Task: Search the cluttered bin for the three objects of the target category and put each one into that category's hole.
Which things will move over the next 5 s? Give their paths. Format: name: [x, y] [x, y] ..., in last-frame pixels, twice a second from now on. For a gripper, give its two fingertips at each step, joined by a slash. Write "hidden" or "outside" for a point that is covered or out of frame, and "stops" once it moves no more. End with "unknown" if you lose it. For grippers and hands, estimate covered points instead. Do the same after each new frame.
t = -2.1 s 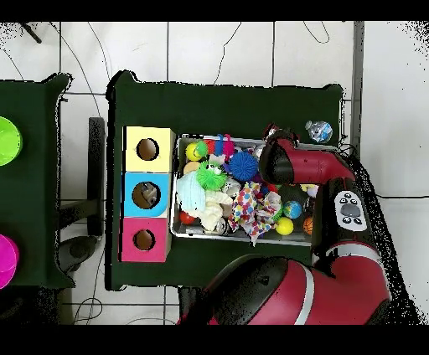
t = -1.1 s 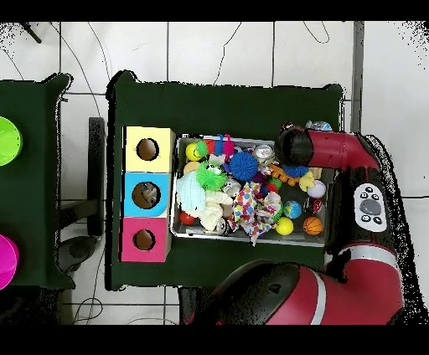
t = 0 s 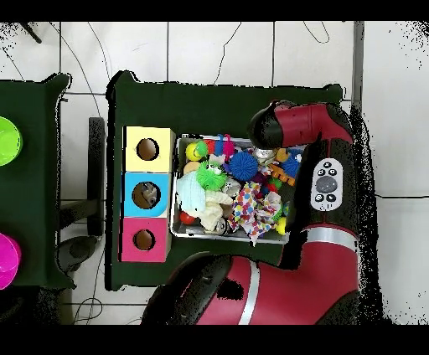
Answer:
pink plastic bowl: [0, 261] [0, 257] [0, 259] [0, 260] [0, 261] [0, 255] [0, 241] [0, 224] [0, 226] stops
gripper: [293, 103]/[307, 106] [294, 103]/[308, 104] [303, 109]/[317, 110] [311, 121]/[324, 121] [303, 123]/[315, 122] [302, 122]/[314, 121] [305, 121]/[318, 120] [318, 122]/[330, 122] [322, 122]/[335, 122] [326, 117]/[338, 121] [322, 121]/[332, 127]

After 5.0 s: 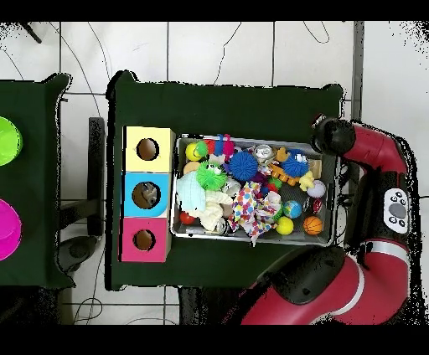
crumpled clear plastic bottle: hidden [318, 135] [317, 135] [316, 136] [314, 136] [312, 137] [309, 137] [308, 136] [299, 136] [273, 135] [259, 134]
gripper: [322, 121]/[332, 127] [320, 124]/[329, 131] [320, 123]/[328, 132] [320, 124]/[328, 132] [320, 123]/[327, 133] [316, 122]/[322, 132] [315, 120]/[320, 131] [313, 120]/[318, 130] [308, 120]/[312, 130] [276, 121]/[280, 132] [265, 121]/[270, 131]

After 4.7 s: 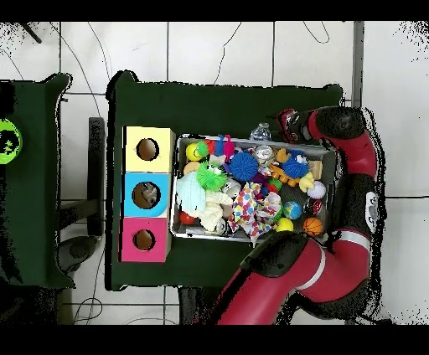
crumpled clear plastic bottle: [261, 134] [257, 133] [257, 133] [258, 134] [258, 134] [260, 135] [257, 138] [248, 140] [239, 140] [230, 137] [225, 134]
gripper: [269, 121]/[274, 132] [265, 122]/[271, 131] [264, 123]/[271, 132] [264, 123]/[272, 132] [266, 124]/[273, 133] [269, 126]/[277, 135] [272, 134]/[281, 142] [262, 140]/[273, 146] [256, 141]/[266, 146] [246, 141]/[257, 146] [242, 141]/[252, 146]

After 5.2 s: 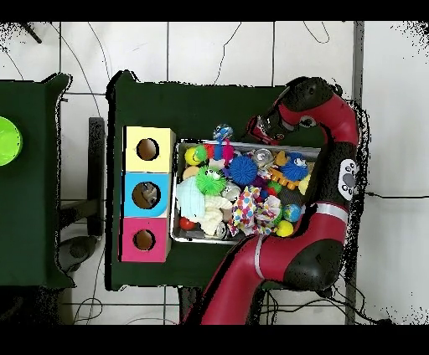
gripper: [242, 142]/[252, 147] [241, 142]/[251, 147] [240, 139]/[249, 144] [240, 121]/[250, 127] [241, 121]/[251, 127] [241, 121]/[251, 127] [240, 126]/[249, 131] [236, 135]/[245, 141] [233, 136]/[241, 142] [231, 136]/[238, 142] [228, 136]/[235, 142]

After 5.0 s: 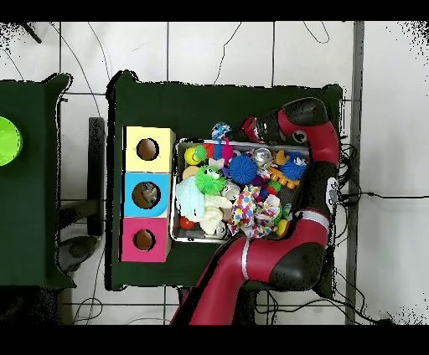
crumpled clear plastic bottle: [221, 131] [220, 130] [219, 130] [219, 130] [219, 129] [218, 129] [219, 127] [223, 126] [231, 130] [241, 134] [255, 130]
pink plastic bowl: hidden hidden hidden hidden hidden hidden hidden [69, 103] [68, 120] stops
gripper: [228, 136]/[235, 142] [222, 136]/[229, 142] [221, 137]/[228, 143] [221, 137]/[229, 142] [224, 139]/[226, 140] [223, 139]/[226, 141] [222, 137]/[224, 139] [227, 135]/[229, 137] [234, 139]/[236, 142] [246, 145]/[248, 148] [260, 138]/[262, 140]

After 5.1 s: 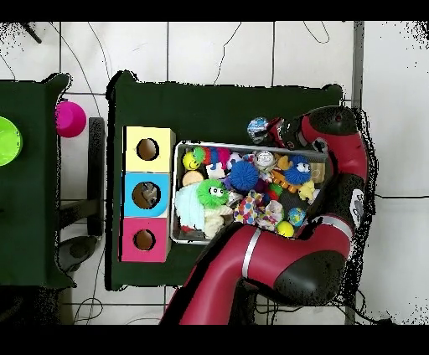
crumpled clear plastic bottle: [258, 129] [259, 130] [257, 134] [258, 121] [274, 107] [283, 102] [275, 103] [220, 112] [188, 111] [198, 125] [200, 147]
gripper: [260, 137]/[262, 140] [260, 138]/[262, 141] [258, 141]/[260, 144] [259, 132]/[261, 135] [273, 114]/[275, 117] [290, 102]/[292, 105] [280, 115]/[281, 119] [232, 118]/[234, 123] [192, 113]/[195, 119] [199, 128]/[201, 132] [203, 152]/[205, 156]

